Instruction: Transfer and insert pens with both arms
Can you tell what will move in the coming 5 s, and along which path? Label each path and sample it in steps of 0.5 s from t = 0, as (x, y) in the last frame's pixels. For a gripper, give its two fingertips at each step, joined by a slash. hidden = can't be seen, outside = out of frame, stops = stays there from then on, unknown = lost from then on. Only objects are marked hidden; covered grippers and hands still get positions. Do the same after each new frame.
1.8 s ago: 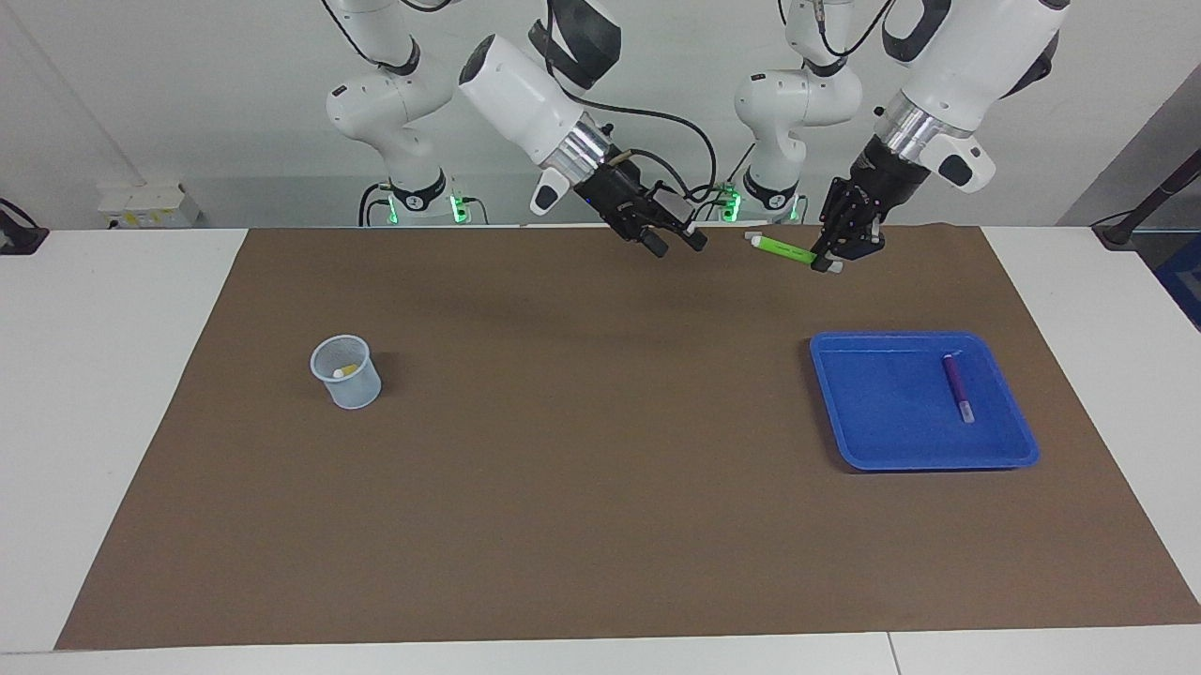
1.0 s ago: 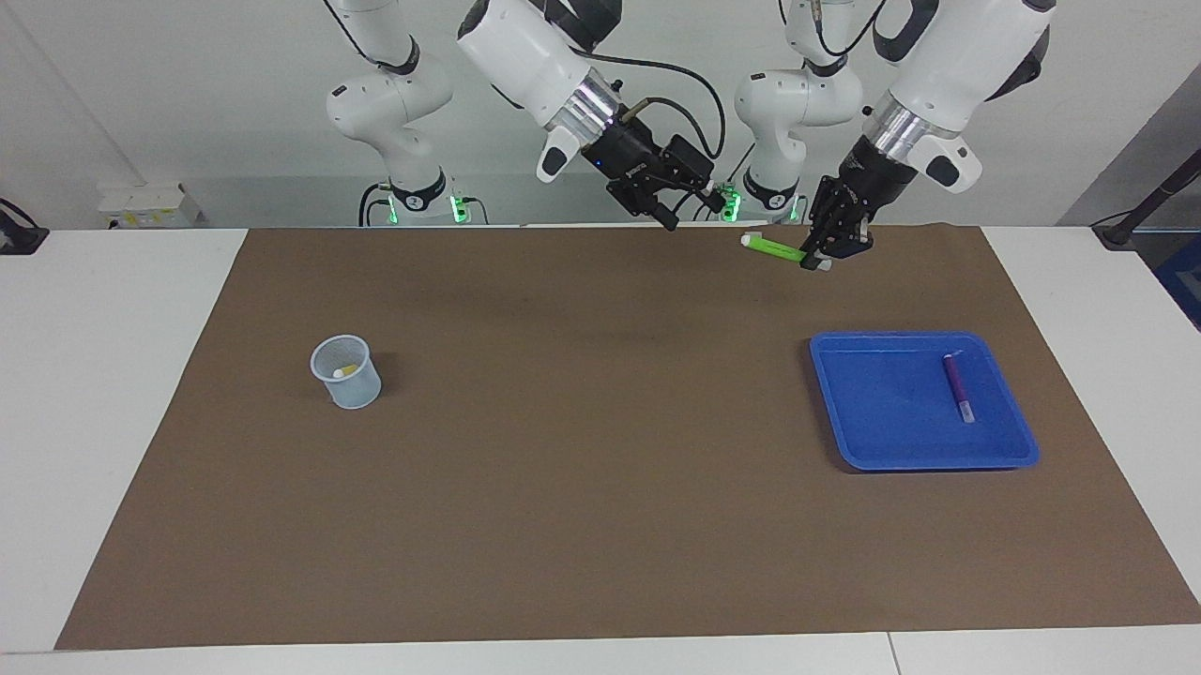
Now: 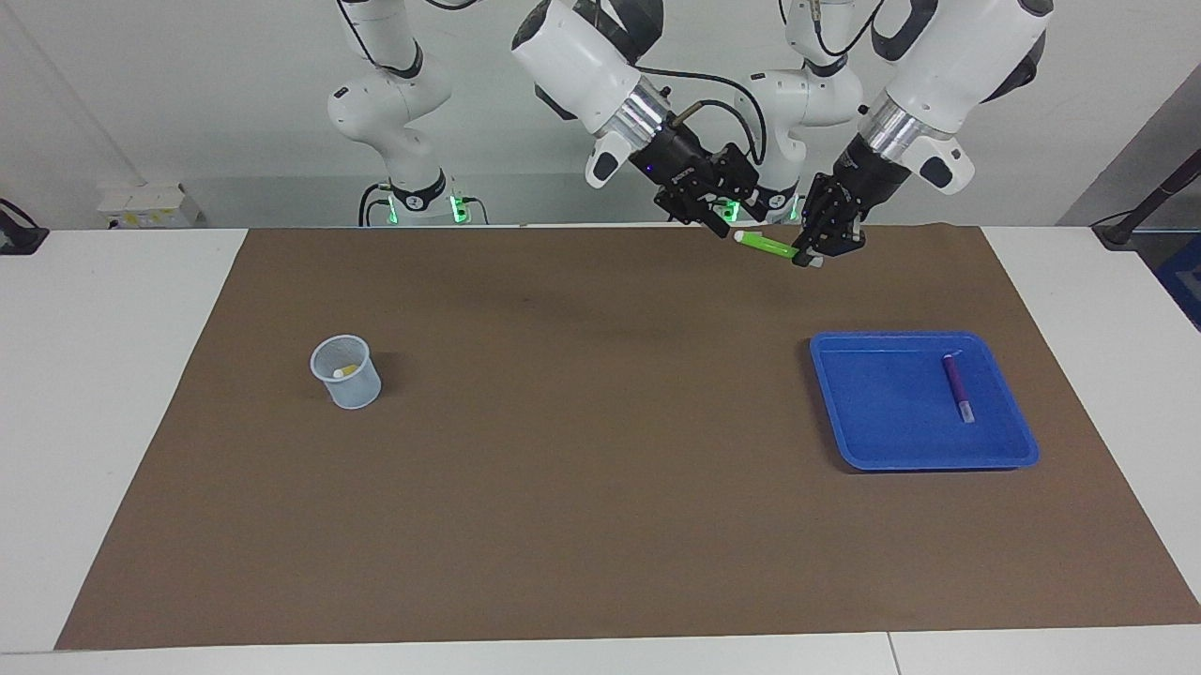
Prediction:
green pen: (777, 249) (777, 248) (777, 246) (777, 246) (777, 246) (777, 246) (777, 248) (777, 251) (723, 268) (597, 299) (424, 305)
robot's left gripper: (800, 263)/(797, 255) (801, 262)/(798, 254) (799, 260)/(796, 252) (798, 260)/(795, 252) (798, 259)/(795, 252) (797, 260)/(794, 252) (805, 268)/(793, 237) (811, 270)/(796, 227) (816, 243)/(836, 217) (844, 230)/(887, 223) (884, 243)/(932, 242)
robot's right gripper: (729, 232)/(764, 216) (737, 249)/(767, 236) (742, 247)/(767, 235) (745, 247)/(766, 238) (748, 247)/(764, 240) (752, 245)/(762, 240) (751, 248)/(761, 243) (750, 249)/(760, 244) (717, 269)/(728, 265) (582, 307)/(593, 303) (407, 314)/(419, 308)

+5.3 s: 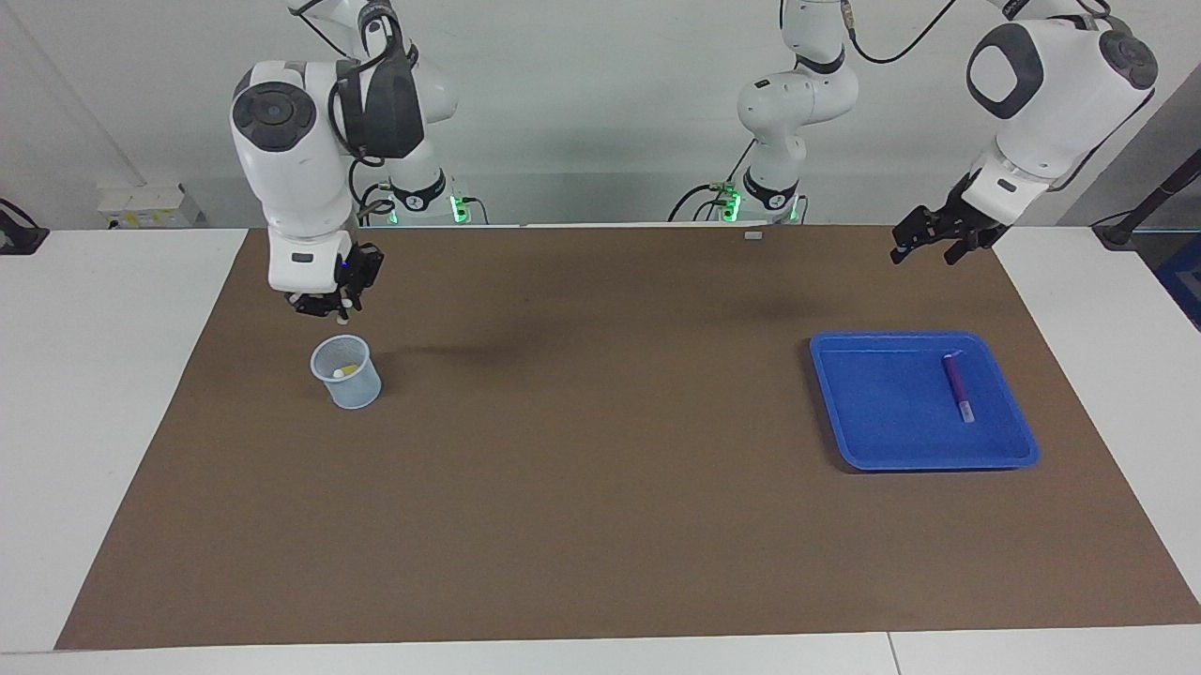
green pen: (334, 304) (322, 328) (327, 334) (336, 345) (348, 359) stops
robot's left gripper: (897, 258)/(947, 258) (924, 298)/(975, 299) (937, 330)/(988, 332) (939, 362)/(990, 363) (949, 385)/(1000, 386) (946, 401)/(992, 403) (946, 405)/(987, 407) (950, 401)/(987, 402) (961, 404)/(972, 405) (962, 403)/(971, 404) (966, 394)/(975, 394)
robot's right gripper: (350, 314)/(361, 307) (324, 342)/(335, 335) (324, 346)/(335, 339) (311, 352)/(345, 331) (324, 351)/(377, 319) (401, 336)/(454, 311) (470, 318)/(521, 306) (506, 311)/(551, 307) (525, 303)/(566, 301) (558, 296)/(595, 299) (561, 294)/(596, 298)

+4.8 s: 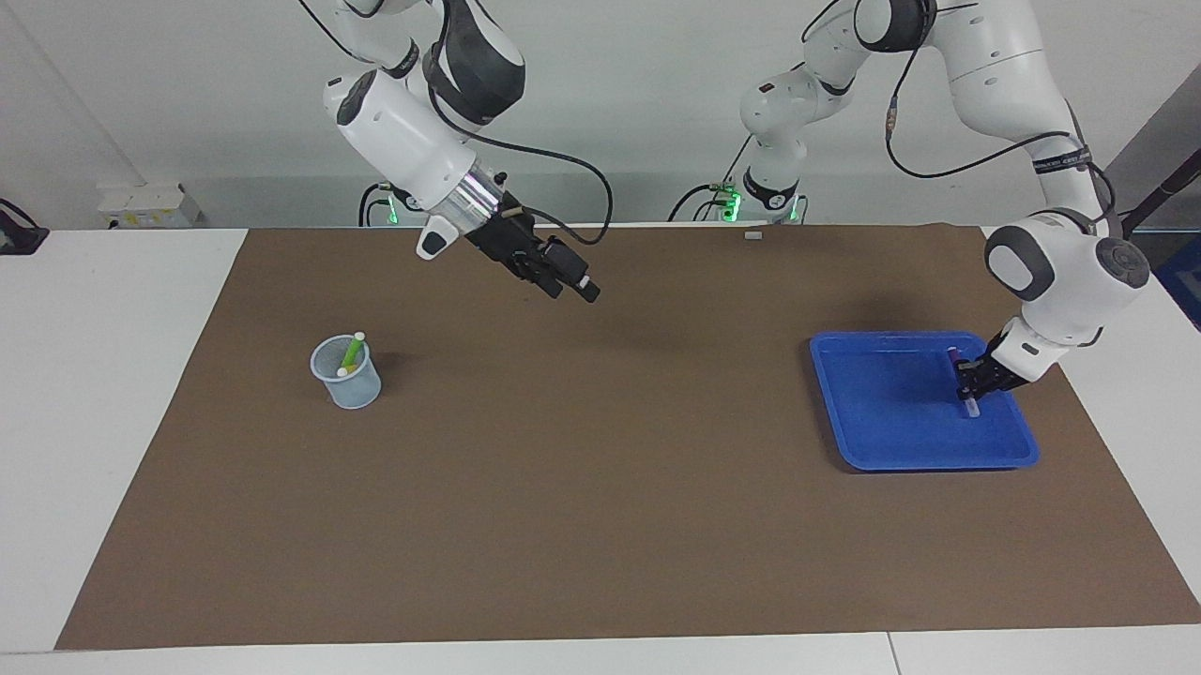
purple pen: (963, 383) (961, 369) (947, 353) (934, 318) (912, 295) (876, 284) (840, 265) (808, 249) (792, 233) stops
robot's left gripper: (964, 398)/(973, 398) (965, 387)/(973, 385) (955, 362)/(960, 358) (955, 334)/(955, 328) (927, 307)/(924, 300) (898, 298)/(893, 290) (859, 278)/(854, 270) (823, 263)/(818, 254) (806, 245)/(802, 236) stops
robot's right gripper: (561, 294)/(596, 298) (561, 294)/(596, 298) (561, 295)/(596, 298) (568, 292)/(603, 295) (581, 288)/(616, 290) (621, 272)/(661, 267) (654, 260)/(695, 246) (686, 239)/(730, 217) (721, 238)/(768, 215) (741, 226)/(789, 200) (758, 224)/(782, 213)

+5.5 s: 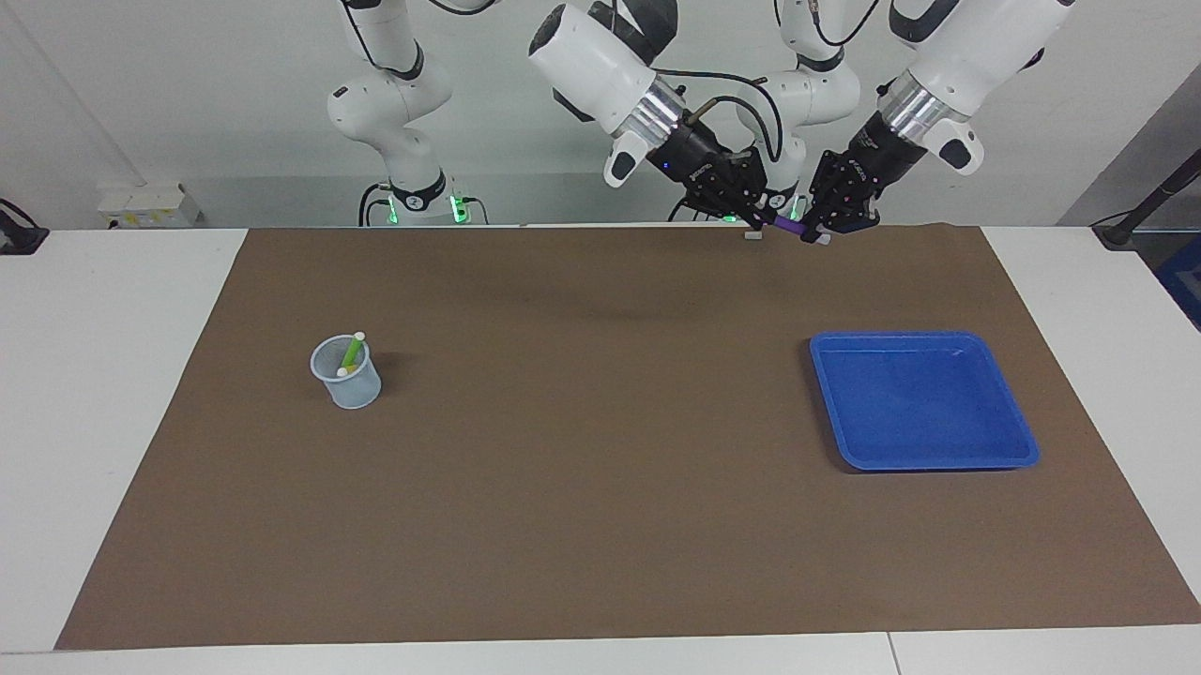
purple pen: (790, 227) (790, 227) (790, 227) (755, 239) (617, 270) (488, 299) (387, 319) (331, 335) (337, 350) stops
robot's left gripper: (808, 239)/(804, 231) (808, 240)/(803, 231) (808, 244)/(798, 224) (819, 246)/(799, 207) (810, 242)/(804, 206) (811, 220)/(839, 203) (837, 214)/(881, 209) (874, 210)/(928, 214) (898, 216)/(956, 220) (916, 219)/(981, 221) (914, 223)/(977, 221)
robot's right gripper: (765, 225)/(775, 220) (765, 225)/(774, 220) (765, 226)/(774, 221) (755, 235)/(764, 231) (656, 276)/(667, 272) (466, 317)/(477, 312) (367, 337)/(377, 330) (331, 346)/(341, 339) (326, 357)/(351, 339) (287, 321)/(345, 288) (282, 225)/(350, 204)

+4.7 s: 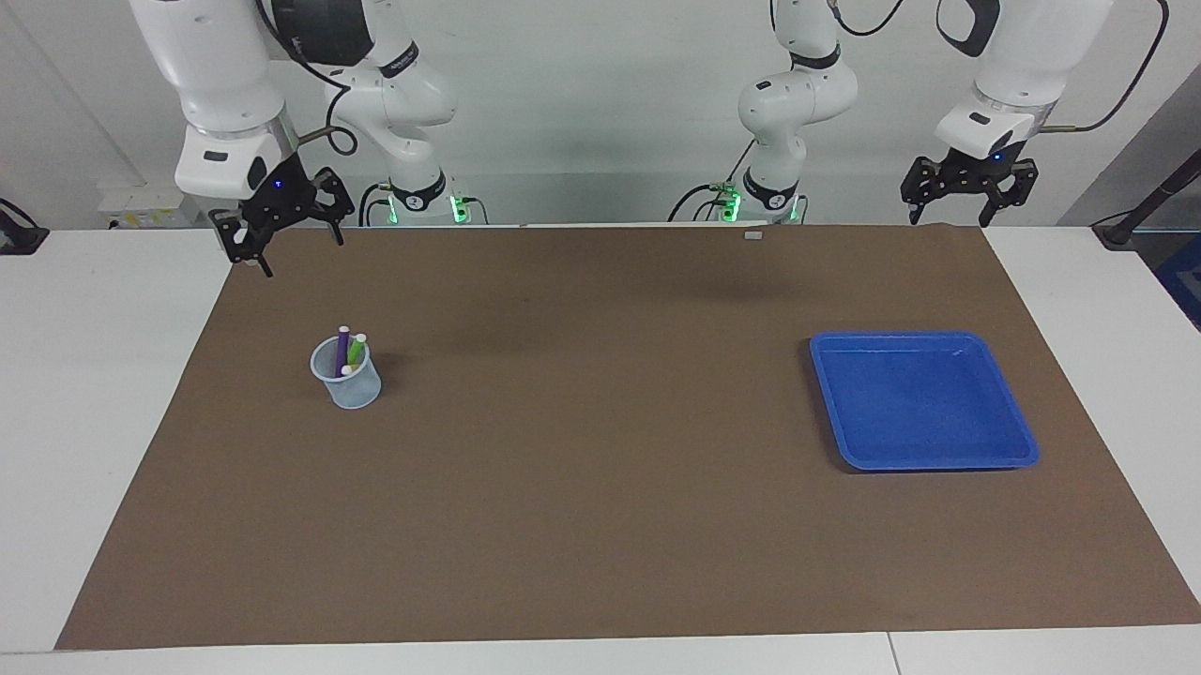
robot's left gripper: (917, 220)/(982, 222) (911, 226)/(972, 223) (912, 224)/(971, 220) (908, 216)/(968, 212) (909, 218)/(969, 215) (921, 226)/(983, 218) (920, 227)/(983, 218) (909, 229)/(972, 222) (901, 237)/(964, 231) stops
robot's right gripper: (272, 278)/(337, 248) (300, 212)/(369, 196) (309, 224)/(377, 212) (305, 231)/(373, 224) (284, 222)/(354, 218) (287, 225)/(357, 221) (288, 226)/(358, 222) stops

